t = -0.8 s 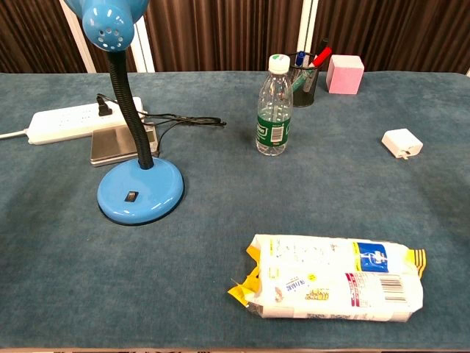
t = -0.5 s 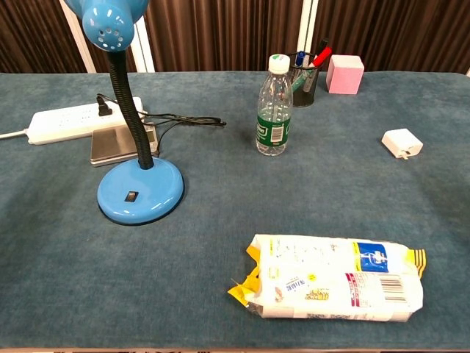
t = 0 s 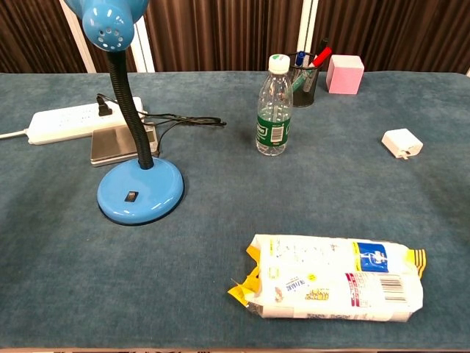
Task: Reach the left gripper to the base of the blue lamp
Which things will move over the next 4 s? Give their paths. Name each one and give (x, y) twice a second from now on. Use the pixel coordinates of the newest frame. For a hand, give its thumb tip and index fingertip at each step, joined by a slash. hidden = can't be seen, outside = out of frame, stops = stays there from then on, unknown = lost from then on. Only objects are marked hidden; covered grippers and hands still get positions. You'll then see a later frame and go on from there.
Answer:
left robot hand: outside outside (0, 180)/(36, 122) (46, 204)/(95, 178) (70, 209)/(115, 184) (90, 214)/(132, 190) (92, 218)/(135, 196) (80, 209)/(117, 180) (27, 175)/(42, 118)

